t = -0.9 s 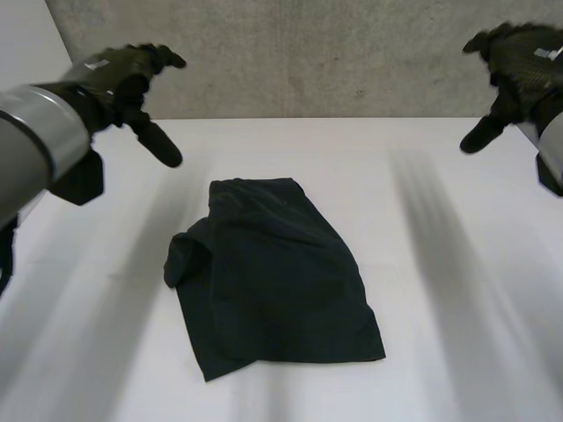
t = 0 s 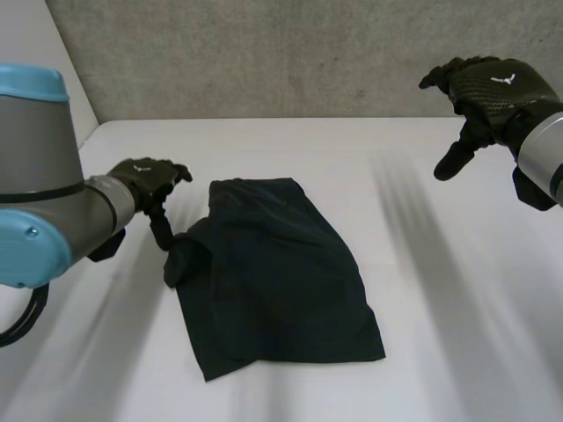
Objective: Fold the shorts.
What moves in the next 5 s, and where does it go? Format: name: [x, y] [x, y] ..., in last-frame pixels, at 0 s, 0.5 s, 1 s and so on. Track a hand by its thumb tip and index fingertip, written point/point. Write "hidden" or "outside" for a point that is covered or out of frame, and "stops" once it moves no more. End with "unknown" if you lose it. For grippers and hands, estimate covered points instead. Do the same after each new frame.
dark shorts: [273, 281] [205, 234] [232, 243] [257, 321] [256, 324] [253, 325] [251, 315] [255, 315] [291, 138] [301, 118] [296, 187]
left robot hand: [167, 245]/[190, 178] [155, 133]/[160, 95] [255, 188]/[263, 166] [230, 257]/[264, 190] [181, 290]/[200, 225] [182, 304]/[183, 234] [234, 234]/[251, 185] [224, 259]/[230, 242] outside outside outside
right robot hand: [440, 175]/[421, 85] [435, 202]/[410, 120] [439, 204]/[412, 125] [407, 200]/[384, 132] [289, 210]/[280, 186] [264, 217]/[249, 200] [297, 205]/[282, 185] [321, 218]/[309, 198] outside outside outside

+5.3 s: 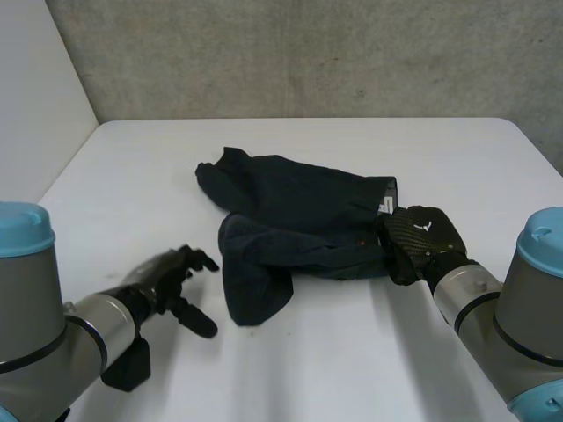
dark shorts: [294, 228] [285, 218] [277, 218] [282, 221] [303, 89] [302, 160] [302, 229] [303, 279] [303, 278] [303, 277] [296, 274]
left robot hand: [212, 332]/[216, 268] [203, 278]/[208, 236] [186, 221]/[195, 201] [186, 252]/[199, 233] outside outside [196, 276]/[208, 252] [206, 298]/[225, 261] [211, 238]/[237, 194] [218, 231]/[235, 203] [201, 240]/[219, 202]
right robot hand: [390, 255]/[380, 230] [398, 229]/[388, 202] [406, 209]/[394, 183] [401, 237]/[388, 217] outside outside [391, 274]/[379, 256] [423, 328]/[412, 309] [420, 327]/[407, 307] [418, 325]/[406, 306] [417, 324]/[404, 304]

